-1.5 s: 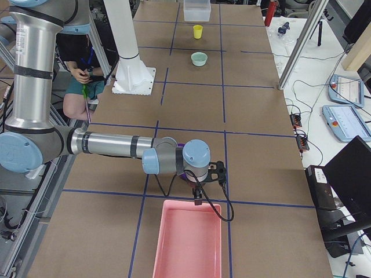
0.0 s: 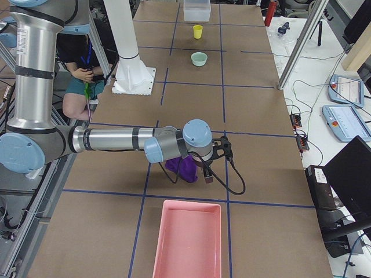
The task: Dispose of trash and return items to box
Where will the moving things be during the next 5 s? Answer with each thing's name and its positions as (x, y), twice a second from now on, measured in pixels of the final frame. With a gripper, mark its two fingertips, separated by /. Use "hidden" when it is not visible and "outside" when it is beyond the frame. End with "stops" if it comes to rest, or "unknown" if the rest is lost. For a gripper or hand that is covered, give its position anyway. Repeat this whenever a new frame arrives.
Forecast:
yellow cup: (198, 32) (198, 32) (198, 32) (198, 32) (198, 32) (197, 30) (196, 26) (197, 17) (201, 2) (200, 2) (198, 3)
robot's left gripper: outside/(217, 3) outside/(220, 4) (217, 13)/(213, 17) (207, 19)/(204, 23) (203, 26)/(201, 29) (201, 29)/(201, 30) (199, 28)/(199, 28) (202, 14)/(201, 14) outside outside (201, 0)/(201, 0)
robot's right gripper: (204, 159)/(209, 179) (206, 156)/(212, 175) (207, 156)/(213, 175) (207, 156)/(213, 175) (207, 157)/(212, 176) (206, 157)/(212, 177) (206, 157)/(212, 176) (208, 154)/(216, 173) stops

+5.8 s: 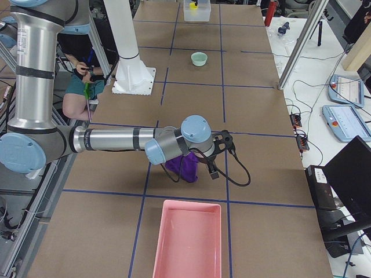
purple cloth: (182, 163) (182, 163) (182, 163) (182, 163) (182, 163) (182, 163) (182, 163) (187, 168) (194, 174) (193, 194) (189, 218)
robot's left gripper: (197, 8)/(197, 8) (196, 11)/(195, 11) (200, 9)/(195, 11) (209, 3)/(202, 7) outside/(210, 2) outside/(212, 2) outside/(213, 1) stops
robot's right gripper: (208, 156)/(216, 174) (208, 156)/(215, 175) (209, 155)/(216, 174) (210, 143)/(217, 160) (198, 137)/(201, 153) (187, 138)/(189, 153) (182, 148)/(183, 155) (185, 155)/(186, 155) (197, 163)/(198, 164) (202, 192)/(202, 193) (185, 212)/(192, 222)

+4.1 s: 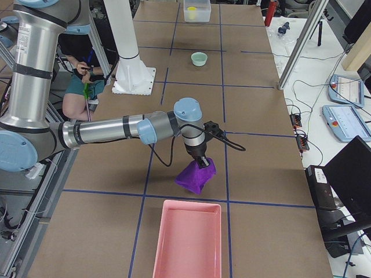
purple cloth: (196, 175) (192, 200) (188, 224) (185, 242) stops
light green bowl: (199, 59) (199, 59) (199, 59) (199, 59) (199, 59) (199, 59) (199, 59) (200, 57) (207, 41) (213, 19) (211, 8)
robot's left gripper: outside/(214, 1) outside/(215, 1) outside (221, 3)/(216, 7) (211, 25)/(209, 29) (204, 44)/(205, 47) (201, 52)/(202, 55) (198, 56)/(198, 57) (206, 42)/(206, 42) (217, 12)/(217, 12) outside
robot's right gripper: (201, 166)/(201, 167) (198, 203)/(198, 204) (184, 209)/(192, 223) (192, 187)/(197, 210) (200, 175)/(204, 196) (200, 173)/(204, 193) (200, 172)/(204, 192) (200, 172)/(204, 192) (200, 172)/(204, 192) stops

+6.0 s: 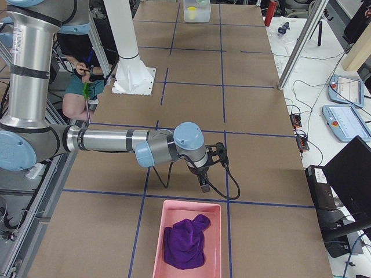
light green bowl: (201, 1) (201, 4) (201, 6) stops
robot's right gripper: (202, 169)/(207, 188) (202, 168)/(207, 188) (202, 168)/(207, 188) (202, 168)/(207, 188) (188, 177)/(191, 198) (184, 177)/(186, 197) (189, 170)/(190, 190) stops

